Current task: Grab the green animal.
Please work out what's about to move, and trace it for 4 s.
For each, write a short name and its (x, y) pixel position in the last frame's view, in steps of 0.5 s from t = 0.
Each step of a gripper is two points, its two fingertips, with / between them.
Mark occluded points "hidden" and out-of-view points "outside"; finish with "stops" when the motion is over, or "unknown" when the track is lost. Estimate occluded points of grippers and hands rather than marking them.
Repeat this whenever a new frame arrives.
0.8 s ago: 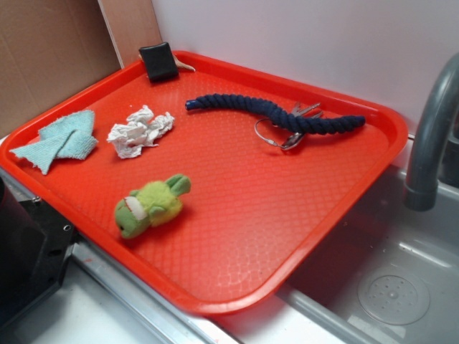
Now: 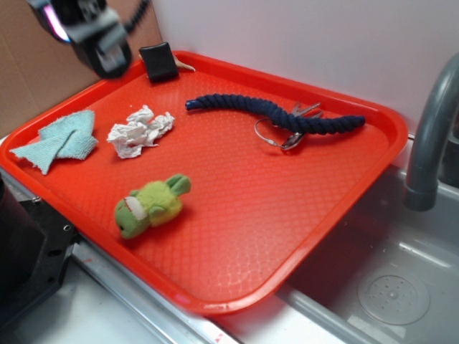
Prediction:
green plush animal: (151, 206) (151, 206) (151, 206) (149, 206) (142, 202) (112, 154) (82, 93) (55, 37) (39, 4)
robot's right gripper: (78, 39)/(113, 63) (99, 60)/(134, 88) (114, 134)/(144, 171) (135, 193)/(161, 233) (133, 216)/(153, 250) (103, 184)/(119, 209) (58, 54)/(80, 73) (29, 8)/(54, 19) (47, 12)/(80, 19)

